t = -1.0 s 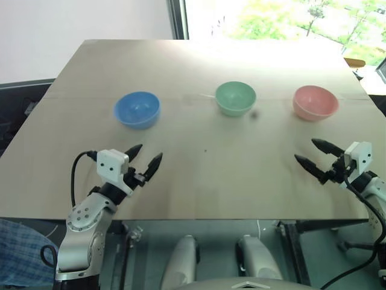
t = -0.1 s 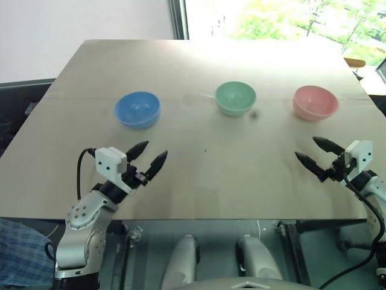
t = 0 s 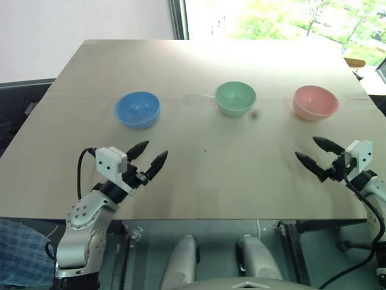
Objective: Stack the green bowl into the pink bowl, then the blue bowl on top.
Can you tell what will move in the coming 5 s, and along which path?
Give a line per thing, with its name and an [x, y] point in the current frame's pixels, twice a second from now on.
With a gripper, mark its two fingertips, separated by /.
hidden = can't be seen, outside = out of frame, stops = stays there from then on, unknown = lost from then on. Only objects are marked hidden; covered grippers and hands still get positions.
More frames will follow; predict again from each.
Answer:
pink bowl: [315, 103] [315, 103] [315, 103] [317, 103] [291, 111] [251, 130] [240, 138] [228, 146] [224, 149] stops
left gripper: [149, 141]/[168, 150] [162, 140]/[179, 153] [171, 137]/[187, 152] [173, 137]/[189, 152] [172, 138]/[188, 155] [172, 139]/[188, 156] [168, 136]/[185, 152] [164, 134]/[181, 148] [150, 132]/[169, 143] [136, 131]/[158, 141] [131, 133]/[153, 143]
right gripper: [312, 137]/[295, 152] [327, 109]/[309, 127] [321, 108]/[308, 121] [312, 114]/[303, 124] [290, 124]/[283, 133] [257, 141]/[252, 152] [253, 125]/[247, 143] [249, 110]/[242, 134] [242, 104]/[234, 128] [237, 104]/[231, 120] [236, 107]/[231, 115]

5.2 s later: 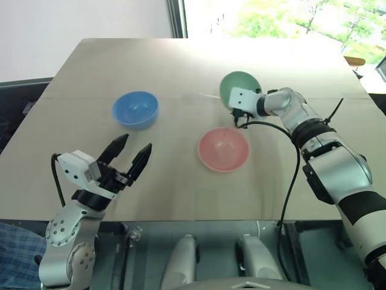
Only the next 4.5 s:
green bowl: [240, 92] [234, 98] [225, 141] [228, 148] stops
blue bowl: [137, 110] [137, 110] [137, 110] [141, 109] [140, 109] [136, 107] [141, 102] [181, 94] [220, 109] [228, 136]
left gripper: [128, 134]/[151, 143] [150, 133]/[169, 147] [166, 131]/[182, 146] [162, 123]/[178, 136] [146, 117]/[165, 130] [140, 113]/[155, 122] [154, 111]/[159, 114] [190, 109]/[192, 113] [222, 131]/[222, 137] [230, 125]/[225, 157]
right gripper: [235, 109]/[232, 114] [237, 116]/[233, 124] [225, 135]/[229, 157] [262, 97]/[254, 125] [299, 90]/[287, 119] [315, 92]/[303, 122] [309, 91]/[297, 121] [306, 91]/[295, 121] stops

